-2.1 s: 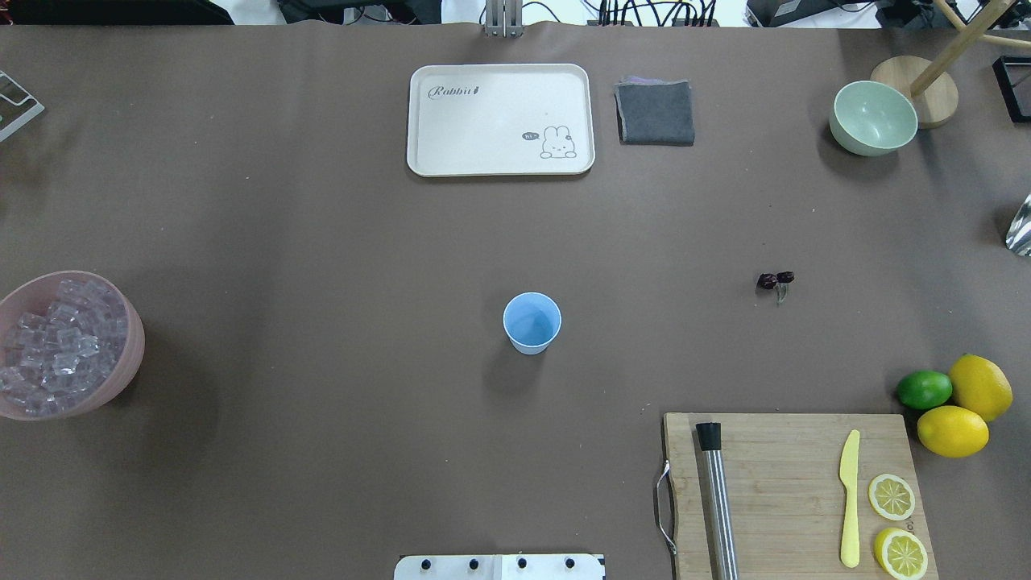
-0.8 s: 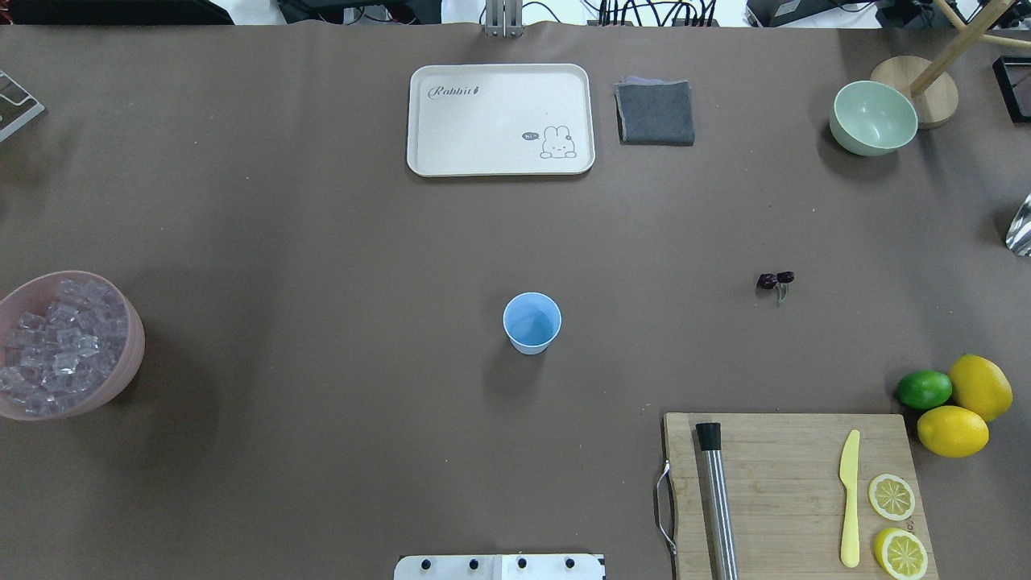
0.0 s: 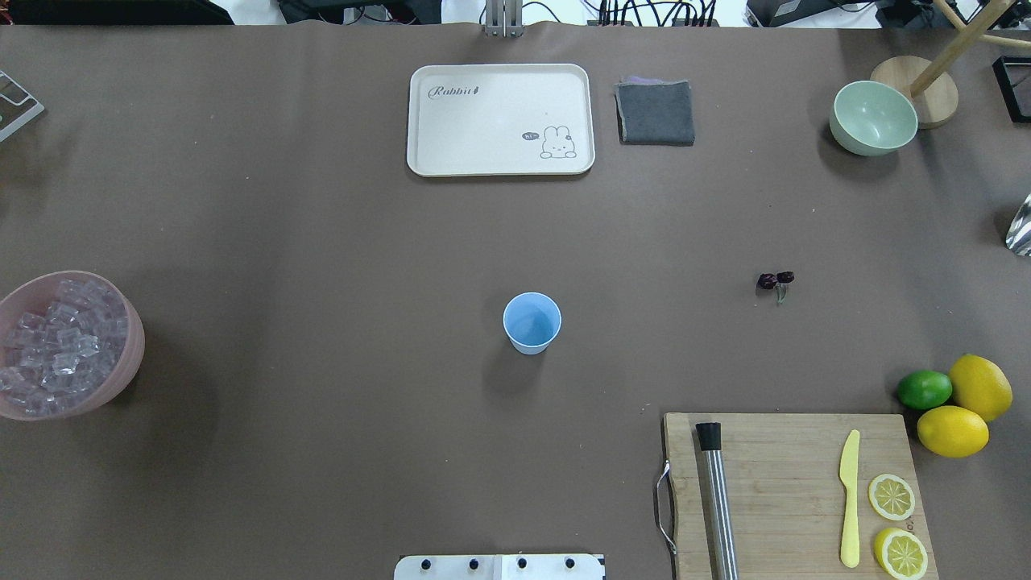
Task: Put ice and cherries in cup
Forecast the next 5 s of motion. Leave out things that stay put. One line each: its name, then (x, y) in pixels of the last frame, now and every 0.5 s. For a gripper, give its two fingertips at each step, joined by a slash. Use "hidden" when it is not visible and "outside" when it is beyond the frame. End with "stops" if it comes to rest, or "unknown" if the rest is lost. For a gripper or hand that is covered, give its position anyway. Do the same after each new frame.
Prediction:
robot's left gripper: outside outside outside outside outside outside outside outside outside outside outside/(34, 279)

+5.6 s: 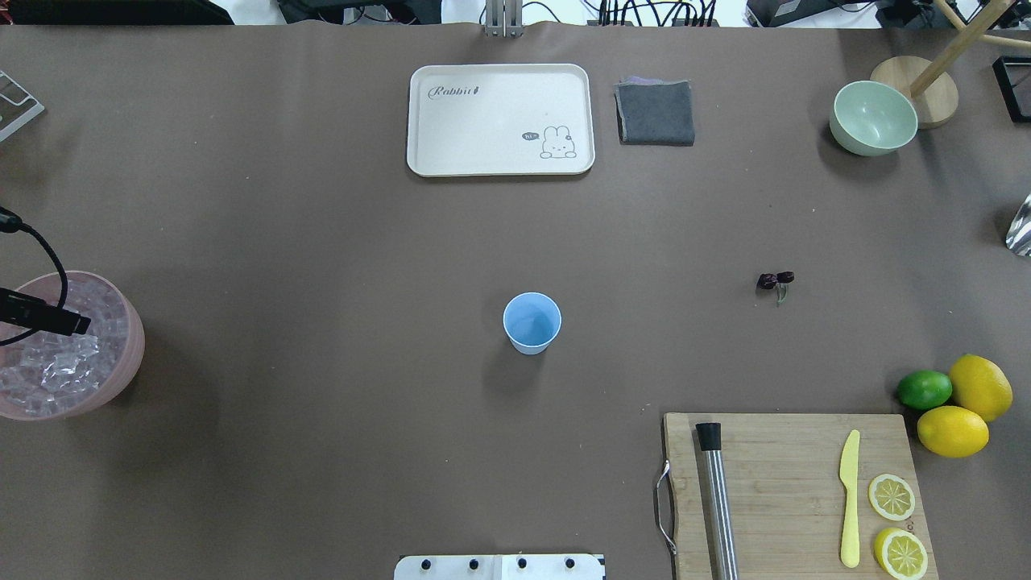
robot's left gripper: (31, 307)/(88, 326) (41, 314)/(92, 332) (60, 324)/(100, 339) (71, 326)/(103, 337) (69, 327)/(104, 340) (76, 336)/(110, 348) (86, 343)/(103, 350) (87, 344)/(95, 347) (64, 334)/(108, 350) (58, 337)/(103, 353) (52, 341)/(103, 359)

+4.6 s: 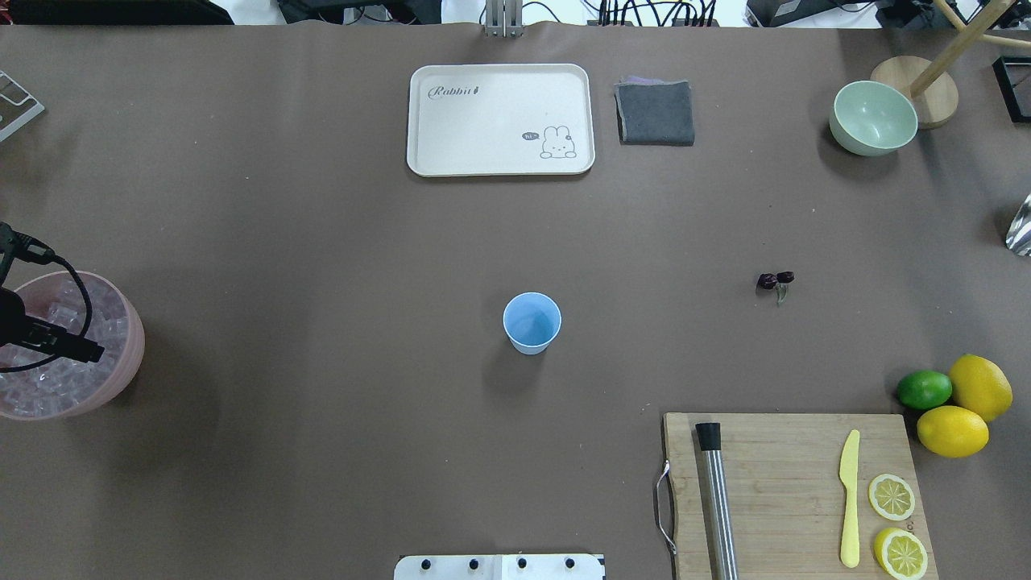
clear ice cube: (85, 369) (85, 369) (92, 369) (98, 373) (95, 376) (91, 378) (88, 375) (78, 365) (42, 341) (74, 287) (248, 249)
robot's left gripper: (56, 338)/(102, 354) (52, 342)/(104, 361) (57, 345)/(110, 366) (59, 352)/(111, 373) (54, 359)/(106, 380) (67, 365)/(102, 378) (70, 362)/(99, 373) (62, 352)/(91, 363) (17, 328)/(48, 337) (38, 285)/(68, 293) (227, 233)/(255, 234)

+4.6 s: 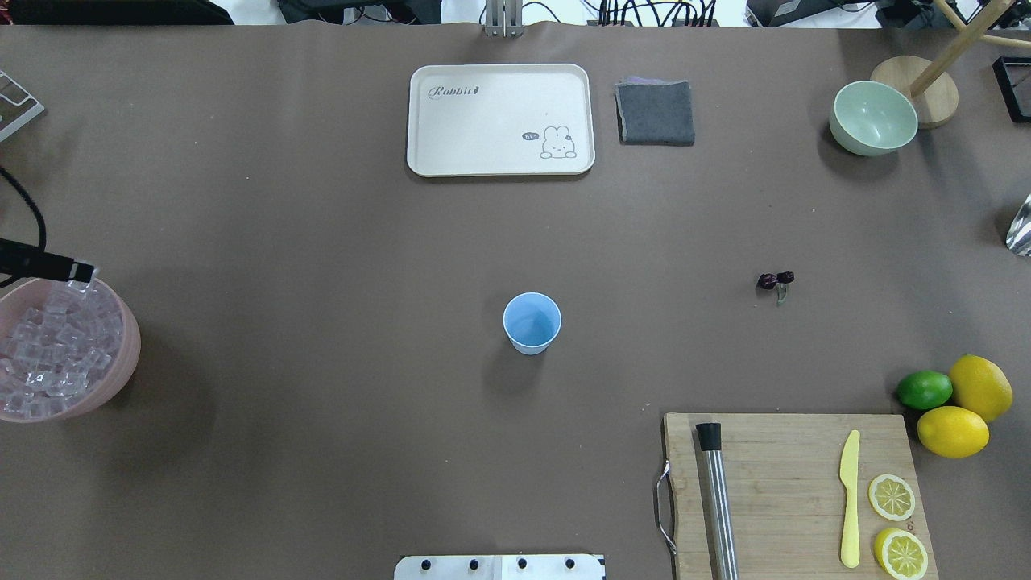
clear ice cube: (82, 275) (292, 242) (432, 271) (508, 307) (525, 310) (540, 312) (529, 327) stops
robot's left gripper: (64, 267)/(93, 275) (275, 234)/(304, 233) (429, 270)/(461, 270) (494, 312)/(527, 312) (517, 318)/(550, 319) (527, 308)/(560, 308) (513, 304)/(574, 304) (468, 277)/(530, 275) (303, 244)/(368, 251) (86, 251)/(155, 267) (5, 275)/(69, 299)

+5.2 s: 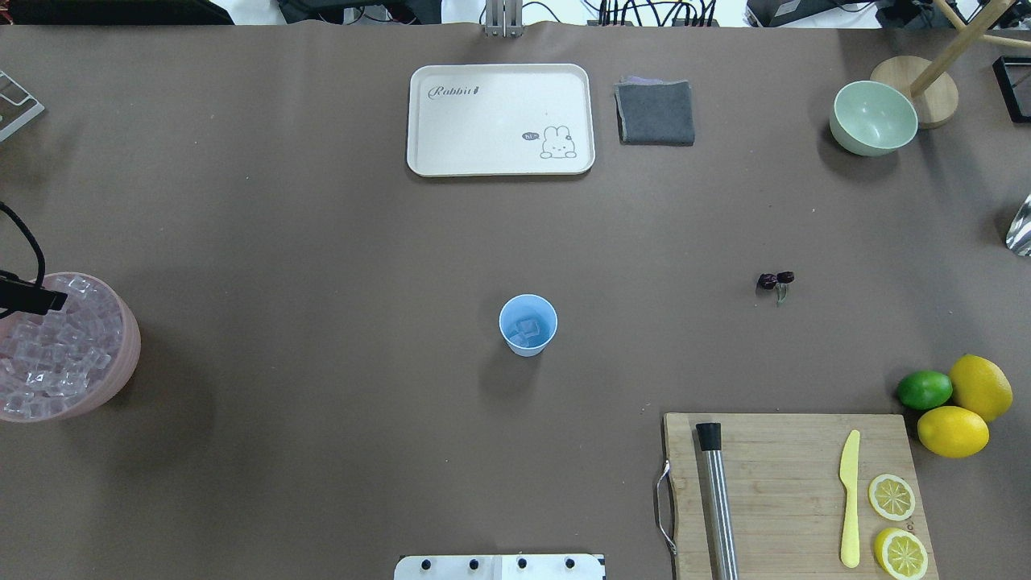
clear ice cube: (92, 301) (92, 301) (92, 301) (92, 301) (92, 301) (92, 301) (92, 301) (93, 300) (88, 298) (82, 295) (67, 295)
robot's left gripper: (2, 275)/(64, 301) (9, 282)/(69, 305) (47, 282)/(103, 300) (53, 284)/(104, 299) (53, 288)/(100, 302) (55, 290)/(99, 304) (56, 290)/(101, 303) (61, 289)/(103, 302) (65, 293)/(96, 302) (71, 297)/(87, 301) (72, 297)/(85, 301)

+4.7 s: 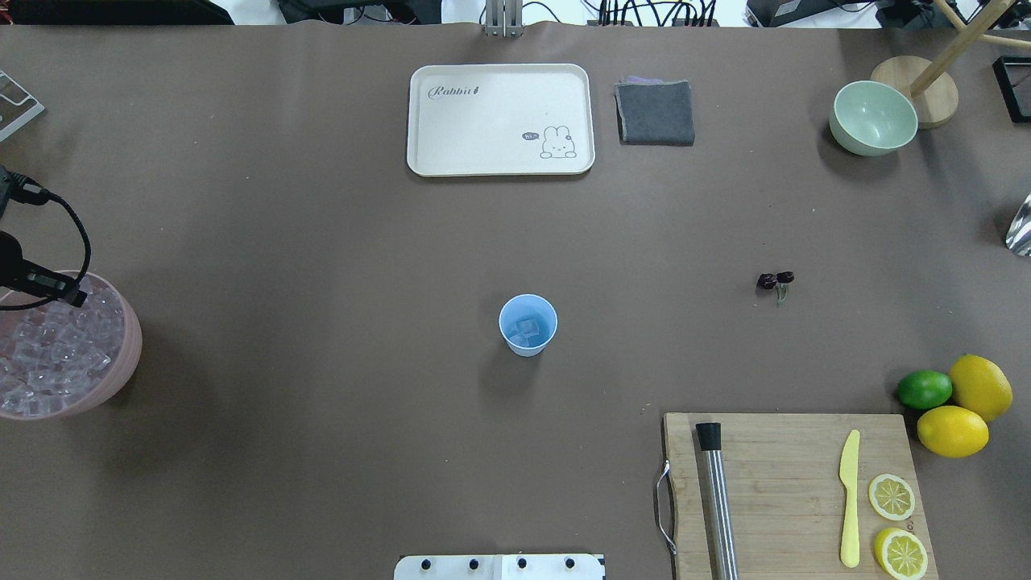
clear ice cube: (79, 293) (56, 296) (42, 284) (98, 230) (213, 203) (339, 246) (465, 290) (523, 311) (526, 319) stops
robot's left gripper: (72, 297)/(85, 301) (65, 299)/(78, 303) (22, 294)/(36, 299) (92, 228)/(106, 231) (272, 199)/(286, 199) (433, 273)/(448, 272) (504, 316)/(520, 315) (513, 318)/(528, 317) (504, 319)/(546, 317) (448, 271)/(513, 270) (331, 161)/(400, 163)
robot's right gripper: outside outside outside outside outside outside outside outside outside outside (934, 212)/(995, 212)

